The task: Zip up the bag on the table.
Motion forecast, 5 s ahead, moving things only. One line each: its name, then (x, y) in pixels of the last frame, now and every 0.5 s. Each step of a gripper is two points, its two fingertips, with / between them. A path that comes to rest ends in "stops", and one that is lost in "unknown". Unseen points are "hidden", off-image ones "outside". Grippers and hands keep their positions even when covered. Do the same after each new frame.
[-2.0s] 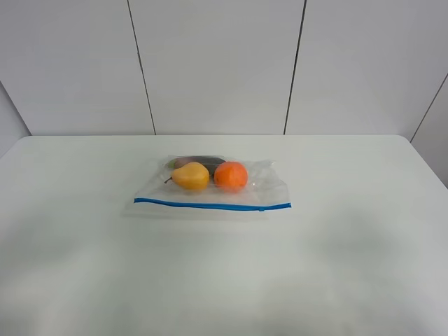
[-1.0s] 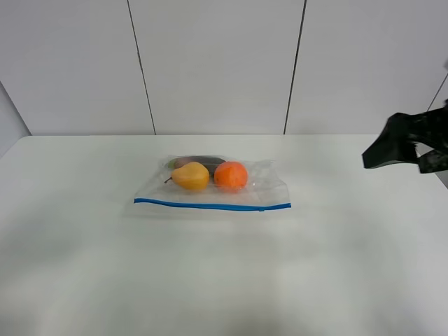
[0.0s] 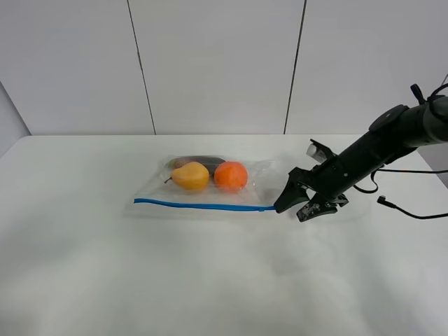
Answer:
clear zip bag with blue zipper, holding fruit: (212, 184) (212, 184) (212, 184) (212, 185) (212, 185) (212, 185) (206, 171) stops
right gripper: (277, 212)/(300, 221) (271, 205)/(290, 213) (267, 205)/(277, 213) (269, 206)/(277, 213) (271, 210)/(275, 213) (270, 209)/(273, 212) (255, 172)/(257, 178) stops

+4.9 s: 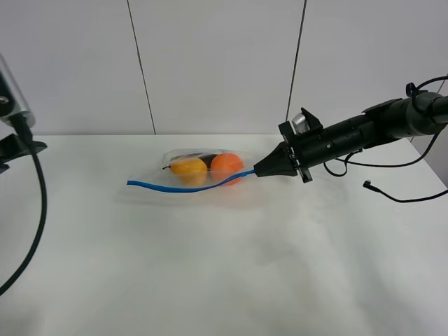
clear zip bag with blue zipper, holding fruit: (205, 171) (205, 171) (205, 171) (205, 171) (205, 171) (205, 171) (205, 171) (205, 170) (206, 168) (208, 162) (209, 157)
left gripper: (47, 146)/(9, 167) (131, 114)/(145, 167) (211, 151)/(223, 197) (235, 154)/(243, 195) (244, 167)/(248, 184) (244, 169)/(247, 178) (244, 171)/(246, 175) (242, 170)/(244, 174) (228, 165)/(230, 168) (197, 155)/(198, 159) (164, 146)/(165, 149)

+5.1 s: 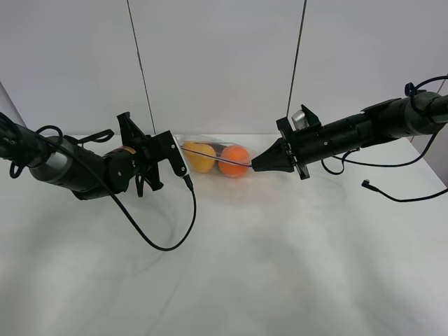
left gripper: (157, 144)/(158, 147) (147, 143)/(148, 146) (141, 146)/(144, 153) (119, 149)/(122, 160) (120, 168)/(127, 188) (71, 195)/(108, 195) (33, 198)/(83, 194) (0, 202)/(55, 202) outside outside outside

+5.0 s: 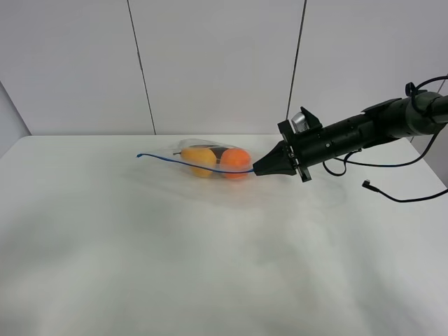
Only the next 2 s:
clear zip bag with blue zipper, holding fruit: (209, 160) (215, 167) (216, 169) stops
right gripper: (253, 169)/(256, 174) (254, 169)/(273, 188) (288, 177)/(320, 190) (330, 187)/(374, 190) (381, 225)/(440, 219)

